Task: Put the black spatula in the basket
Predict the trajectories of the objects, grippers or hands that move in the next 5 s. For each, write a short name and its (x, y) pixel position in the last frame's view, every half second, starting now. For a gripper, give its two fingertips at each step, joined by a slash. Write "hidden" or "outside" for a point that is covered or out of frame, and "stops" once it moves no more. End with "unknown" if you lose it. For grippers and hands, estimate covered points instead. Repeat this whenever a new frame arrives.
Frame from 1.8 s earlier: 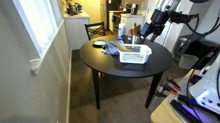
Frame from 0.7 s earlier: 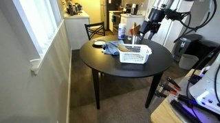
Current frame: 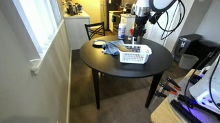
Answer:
gripper: (140, 35)/(135, 41) (138, 31)/(134, 38) (137, 31)/(134, 38) (137, 26)/(135, 34) (136, 24)/(135, 32) (137, 25)/(137, 32) (137, 25)/(139, 32) (138, 27)/(142, 34) (141, 26)/(145, 33) (141, 28)/(144, 33) (141, 30)/(142, 31)

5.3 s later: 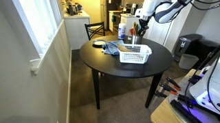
black spatula: (139, 33) (139, 27) (139, 20) (136, 7) (132, 8) (131, 17) (132, 21) (132, 27) (134, 34) (131, 44) (130, 49)
turquoise spatula: (139, 32) (137, 31) (136, 30) (134, 31) stops
gripper: (142, 29)/(142, 29) (141, 23)/(141, 24) (140, 10)/(140, 10) outside outside (133, 6)/(133, 6) (133, 9)/(133, 10) (130, 14)/(130, 14) (131, 25)/(131, 26) (130, 29)/(129, 31) (129, 26)/(127, 31)

